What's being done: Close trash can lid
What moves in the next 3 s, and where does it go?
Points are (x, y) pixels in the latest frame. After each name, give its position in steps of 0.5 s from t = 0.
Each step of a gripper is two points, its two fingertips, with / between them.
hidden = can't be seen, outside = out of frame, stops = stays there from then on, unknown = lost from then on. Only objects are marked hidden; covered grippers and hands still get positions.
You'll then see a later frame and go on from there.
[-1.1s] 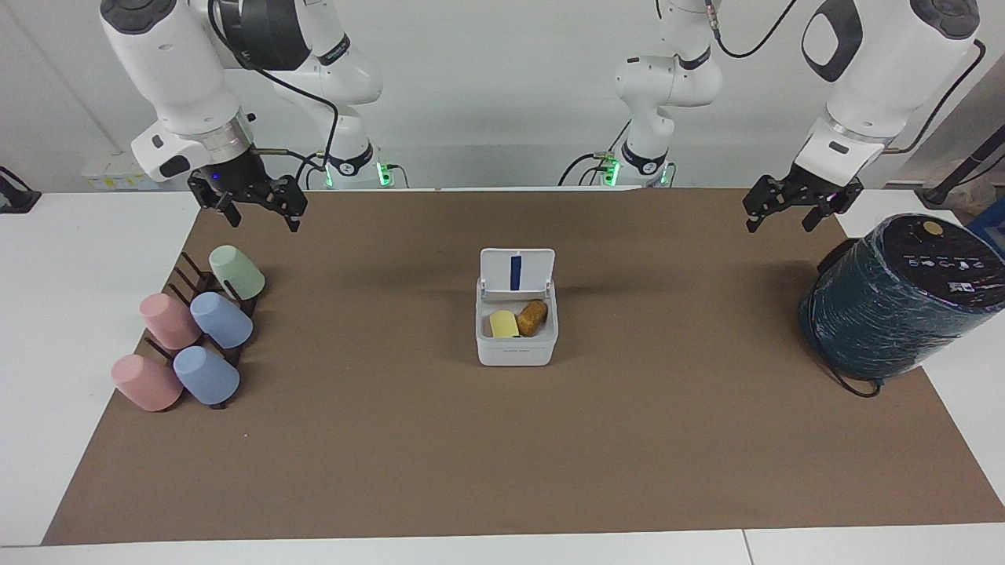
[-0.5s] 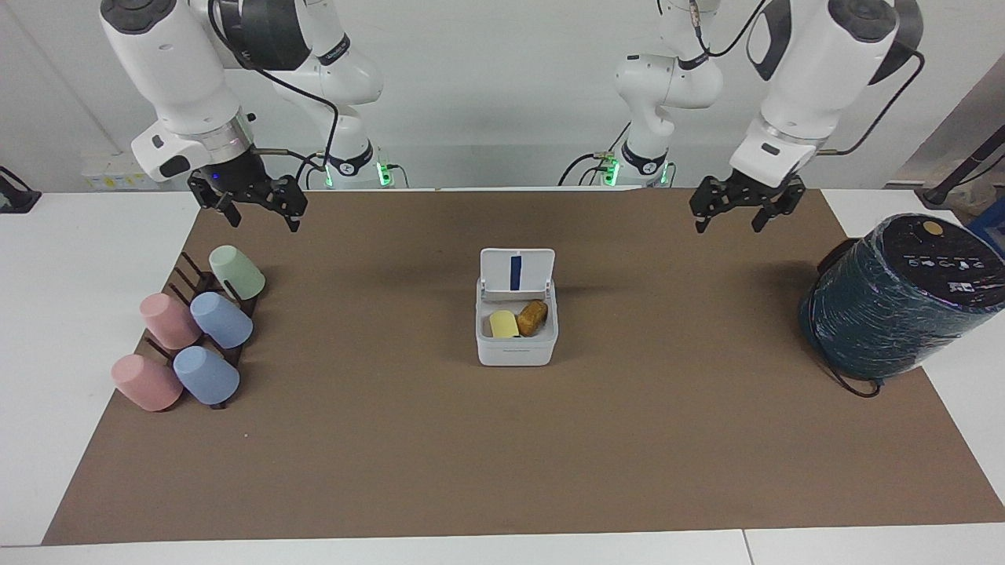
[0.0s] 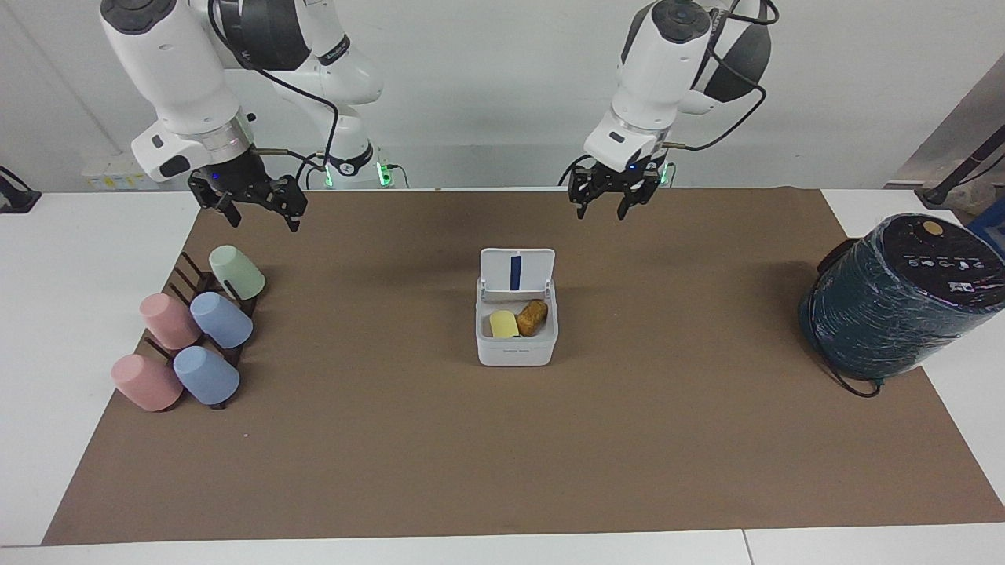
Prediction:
white trash can lid: (517, 272) (517, 274) (517, 285) (517, 302) stops
right gripper: (579, 218)/(620, 218) (541, 242)/(553, 242) (525, 278)/(529, 278) (521, 315)/(525, 315) (518, 324)/(523, 324) (558, 308)/(563, 308) (612, 298)/(617, 298)

